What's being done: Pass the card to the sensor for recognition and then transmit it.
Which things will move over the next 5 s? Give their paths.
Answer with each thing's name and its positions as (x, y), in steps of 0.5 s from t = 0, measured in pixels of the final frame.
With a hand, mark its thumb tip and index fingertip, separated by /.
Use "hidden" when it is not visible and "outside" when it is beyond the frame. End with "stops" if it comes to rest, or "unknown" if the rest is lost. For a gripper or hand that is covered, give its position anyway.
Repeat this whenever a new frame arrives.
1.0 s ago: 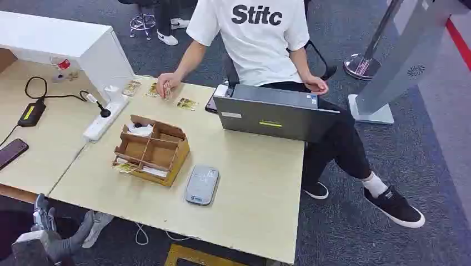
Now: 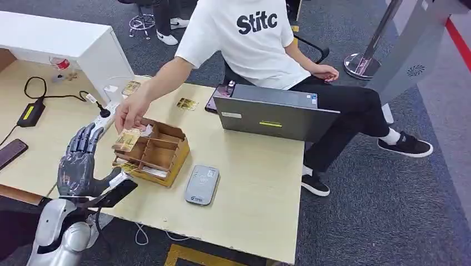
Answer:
yellow printed card: (127, 140) (121, 152) (120, 141) (167, 162) (199, 179) (204, 189) (197, 180) (175, 153) (154, 136) (161, 117) (187, 90)
robot hand: (119, 170)/(101, 129) (118, 157)/(126, 118) (118, 146)/(121, 137) (166, 167)/(171, 159) (199, 184)/(204, 176) (206, 195)/(211, 186) (200, 186)/(203, 177) (180, 159)/(181, 150) (156, 141)/(156, 132) (144, 157)/(143, 137) (143, 192)/(138, 152)
human hand on the left: (138, 123)/(127, 130) (132, 137)/(120, 143) (123, 129)/(107, 128) (178, 101)/(172, 108) (206, 82)/(205, 97) (206, 83)/(204, 95) (200, 95)/(195, 104) (182, 123)/(169, 126) (160, 128)/(155, 133) (160, 110)/(161, 117) (179, 86)/(175, 93)
human hand on the right: (335, 73)/(332, 79) (336, 69)/(333, 76) (336, 72)/(333, 78) (332, 78)/(329, 84) (327, 82)/(324, 89) (324, 86)/(322, 92) (326, 87)/(323, 92) (327, 84)/(324, 90) (328, 83)/(325, 89) (327, 84)/(325, 89) (323, 86)/(324, 91)

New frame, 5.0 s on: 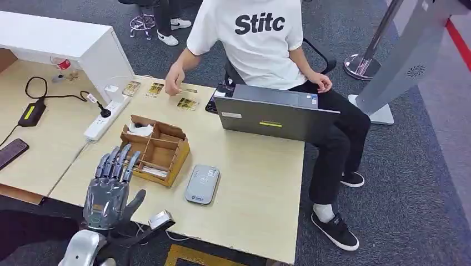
yellow printed card: (126, 168) (126, 168) (126, 168) (126, 168) (126, 168) (124, 163) (119, 151) (114, 139) (175, 145) (201, 137) (193, 117)
robot hand: (143, 192)/(138, 152) (105, 189)/(97, 150) (103, 188)/(100, 151) (112, 184)/(110, 148) (121, 181)/(118, 145) (121, 172)/(119, 141) (115, 156)/(114, 133) (108, 139)/(109, 125) (107, 137)/(108, 126) (103, 144)/(85, 128) (95, 154)/(46, 130)
human hand on the left: (179, 86)/(175, 93) (188, 87)/(183, 93) (210, 78)/(215, 88) (215, 76)/(210, 87) (212, 79)/(206, 91) (194, 84)/(189, 96) (157, 99)/(147, 105) (120, 113)/(106, 114) (117, 121)/(105, 126) (138, 117)/(129, 125) (170, 106)/(164, 115)
human hand on the right: (323, 86)/(324, 91) (322, 86)/(322, 91) (317, 83)/(319, 89) (300, 70)/(302, 76) (300, 84)/(304, 89) (299, 92)/(307, 94) (301, 94)/(308, 97) (302, 96)/(309, 100) stops

